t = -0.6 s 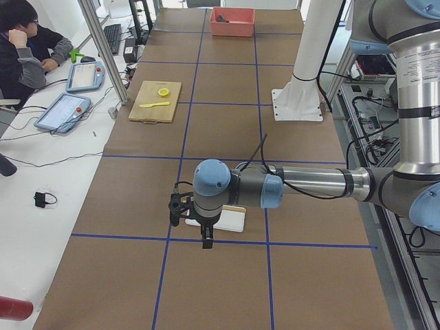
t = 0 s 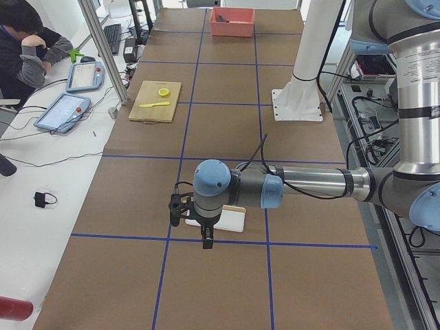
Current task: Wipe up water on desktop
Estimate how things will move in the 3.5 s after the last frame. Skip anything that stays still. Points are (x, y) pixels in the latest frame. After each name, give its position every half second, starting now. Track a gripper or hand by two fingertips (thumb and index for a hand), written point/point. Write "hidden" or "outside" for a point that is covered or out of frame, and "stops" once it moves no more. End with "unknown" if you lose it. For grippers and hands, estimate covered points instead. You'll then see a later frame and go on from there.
human hand on the left: (40, 43)/(45, 47) (38, 43)/(42, 48) (35, 44)/(39, 48) (33, 44)/(37, 49) (48, 49)/(52, 52) (63, 53)/(67, 56) stops
human hand on the right: (43, 64)/(45, 72) (54, 47)/(57, 54) (66, 30)/(69, 36) (78, 13)/(80, 18) (67, 33)/(70, 37) (56, 53)/(59, 56) stops
robot's right gripper: (217, 5)/outside (225, 8)/(224, 1) (225, 7)/(225, 1) (226, 5)/outside stops

